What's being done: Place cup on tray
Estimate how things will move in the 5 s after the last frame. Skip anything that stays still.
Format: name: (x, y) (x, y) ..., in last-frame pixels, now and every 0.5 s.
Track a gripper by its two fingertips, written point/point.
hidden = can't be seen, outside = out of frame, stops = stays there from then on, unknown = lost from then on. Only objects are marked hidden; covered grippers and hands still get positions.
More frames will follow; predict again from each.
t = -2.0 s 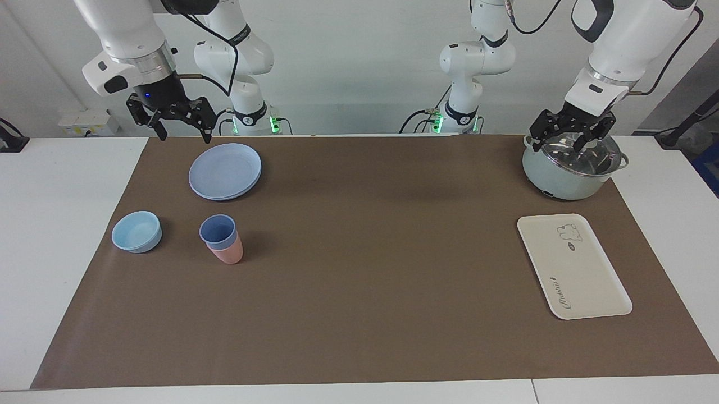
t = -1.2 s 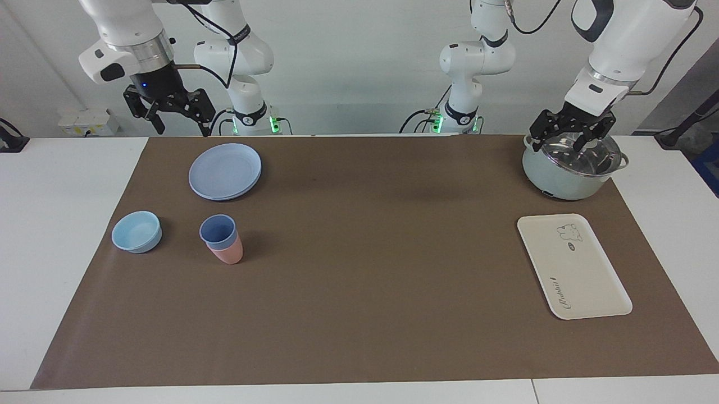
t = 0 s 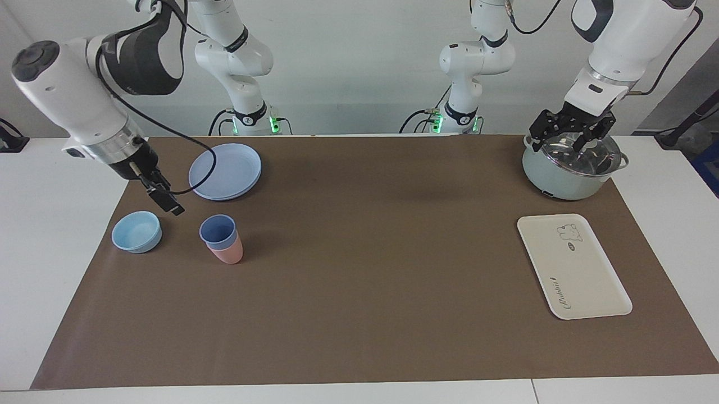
blue cup: (221, 236) (221, 236) (221, 236) (221, 236) (221, 236) (221, 236) (223, 236) (234, 233) (265, 219) (313, 198) (338, 179)
pink cup: (225, 245) (225, 245) (225, 245) (225, 245) (225, 245) (225, 245) (226, 245) (235, 243) (264, 231) (310, 212) (332, 196)
robot's right gripper: (167, 188)/(180, 211) (175, 213)/(176, 240) (179, 226)/(174, 256) (195, 237)/(190, 266) (212, 234)/(208, 262) (218, 236)/(213, 264) (232, 237)/(226, 265) (246, 236)/(243, 258) (270, 226)/(271, 247) (317, 206)/(320, 229) (340, 188)/(344, 211)

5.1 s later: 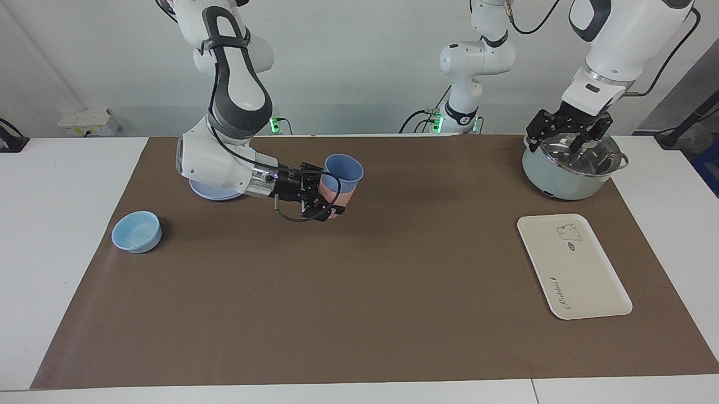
blue cup: (340, 177) (360, 177) (376, 173) (376, 173) (377, 172) (393, 164) (456, 162) (543, 185) (584, 213) (571, 234) (565, 238)
pink cup: (335, 194) (355, 193) (368, 190) (368, 190) (368, 190) (361, 191) (333, 199) (282, 211) (246, 223) (236, 233) (236, 237)
robot's left gripper: (532, 149)/(569, 150) (459, 153)/(491, 151) (413, 154)/(436, 153) (380, 175)/(402, 174) (393, 171)/(395, 170) (405, 156)/(406, 156) (465, 147)/(466, 147) (567, 179)/(568, 178) (617, 212)/(618, 211) (588, 233)/(589, 233) (583, 232)/(584, 231)
robot's right gripper: (343, 188)/(346, 210) (369, 187)/(370, 210) (374, 184)/(375, 208) (373, 184)/(375, 208) (373, 184)/(374, 208) (371, 185)/(371, 209) (345, 199)/(339, 225) (288, 208)/(279, 235) (258, 224)/(250, 248) (249, 232)/(240, 254) (251, 234)/(244, 255)

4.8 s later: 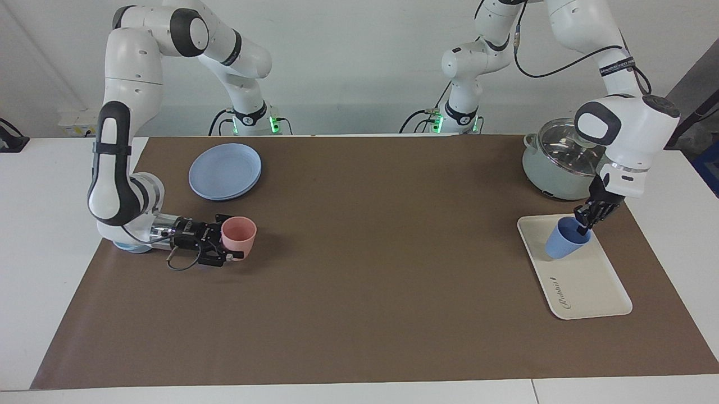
robot's left gripper: (584, 232)/(585, 231) (581, 232)/(585, 231) (587, 204)/(619, 202) (547, 154)/(587, 157) (534, 140)/(574, 145) (540, 139)/(579, 144) (527, 140)/(566, 145) stops
robot's right gripper: (253, 234)/(246, 255) (249, 232)/(241, 253) (251, 231)/(242, 251) (251, 229)/(242, 249) (252, 227)/(242, 249) (244, 230)/(232, 254) (232, 230)/(220, 252) (236, 225)/(226, 247) (237, 212)/(238, 230) (224, 203)/(244, 216) (205, 189)/(234, 198)

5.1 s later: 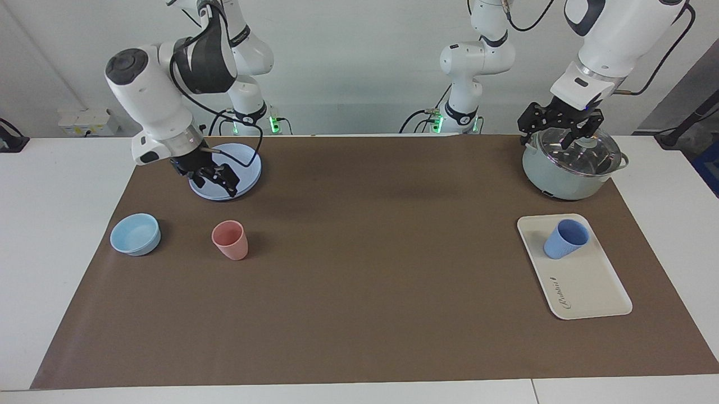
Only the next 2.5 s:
robot's right gripper: (203, 186)/(233, 194) (187, 159)/(225, 166) (181, 149)/(221, 155) (175, 150)/(216, 155) (165, 150)/(206, 155) (163, 146)/(204, 151)

